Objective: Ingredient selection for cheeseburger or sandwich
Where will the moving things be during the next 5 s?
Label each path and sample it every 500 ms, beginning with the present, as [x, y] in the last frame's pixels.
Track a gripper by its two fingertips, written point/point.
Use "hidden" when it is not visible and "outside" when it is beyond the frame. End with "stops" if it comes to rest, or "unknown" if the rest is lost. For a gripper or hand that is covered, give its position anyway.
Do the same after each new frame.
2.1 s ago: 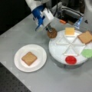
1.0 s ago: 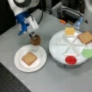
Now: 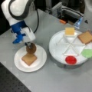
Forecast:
brown burger patty: [31, 48] [30, 49] [30, 50] [29, 52] [29, 54] [29, 55] [29, 56] [31, 58] [35, 62] stops
gripper: [30, 48]/[30, 48] [29, 48]/[29, 48] [29, 50]/[29, 50] [28, 53]/[28, 53] [28, 53]/[28, 53] [28, 54]/[28, 54] [28, 55]/[28, 55] [28, 55]/[28, 55] [26, 55]/[29, 55] [25, 54]/[30, 55] [23, 51]/[29, 53]

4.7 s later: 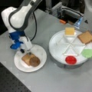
gripper: [24, 53]/[30, 55] [24, 47]/[29, 50] [33, 40]/[40, 45] [46, 36]/[55, 42] [59, 37]/[69, 43] [63, 38]/[74, 44] [63, 38]/[75, 43] [66, 37]/[77, 43] [65, 38]/[77, 43] [64, 39]/[75, 44] [64, 40]/[75, 46]

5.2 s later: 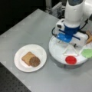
yellow cheese slice: hidden hidden hidden hidden [56, 37] [54, 39] stops
bread slice: [86, 37] [86, 37] [86, 37] hidden hidden hidden hidden hidden hidden hidden [68, 31]
green lettuce leaf: [87, 53] [88, 53] [88, 52] [89, 47] [87, 39] [85, 37] stops
red tomato slice: [71, 60] [71, 60] [72, 60] [79, 58] [87, 53] [88, 51] stops
gripper: [64, 41]/[75, 46] [64, 41]/[75, 46] [65, 42]/[76, 46] [63, 44]/[76, 44] [61, 45]/[73, 43] [61, 47]/[72, 43] [61, 46]/[73, 43] [61, 41]/[74, 40] [61, 35]/[75, 36] [57, 29]/[70, 33] [50, 26]/[60, 31]

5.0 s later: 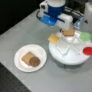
gripper: [50, 26]/[60, 31] [45, 26]/[55, 31] [45, 29]/[54, 33] [46, 32]/[54, 34] [48, 35]/[55, 35] [49, 37]/[56, 36] [49, 37]/[55, 35] [50, 37]/[56, 34] [51, 38]/[57, 35] [51, 39]/[56, 35] [51, 39]/[57, 35]

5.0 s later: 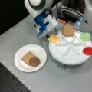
yellow cheese slice: [54, 39] [54, 39] [54, 39] [54, 40] [53, 40] [51, 39] [46, 39] [40, 38] [36, 41] [32, 46] [28, 50]
red tomato slice: [88, 51] [89, 51] [88, 49] [86, 49] [85, 50] stops
gripper: [51, 39]/[57, 35] [52, 39]/[57, 35] [52, 38]/[55, 36] [53, 37]/[53, 37] [53, 37]/[53, 37] [50, 36]/[51, 36] [47, 35]/[47, 34] [41, 33]/[41, 33] [36, 37]/[36, 37] [31, 44]/[31, 44] [25, 49]/[26, 50]

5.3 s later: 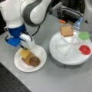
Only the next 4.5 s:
yellow cheese slice: [25, 53] [26, 54] [28, 56] [28, 56] [28, 56] [29, 56] [30, 58] [31, 60] [33, 63] [33, 63]
gripper: [25, 49]/[25, 50] [27, 51]/[27, 51] [28, 53]/[29, 54] [28, 52]/[29, 53] [29, 52]/[29, 53] [29, 53]/[30, 53] [29, 54]/[30, 54] [27, 54]/[31, 56] [25, 54]/[33, 57] [24, 52]/[33, 55]

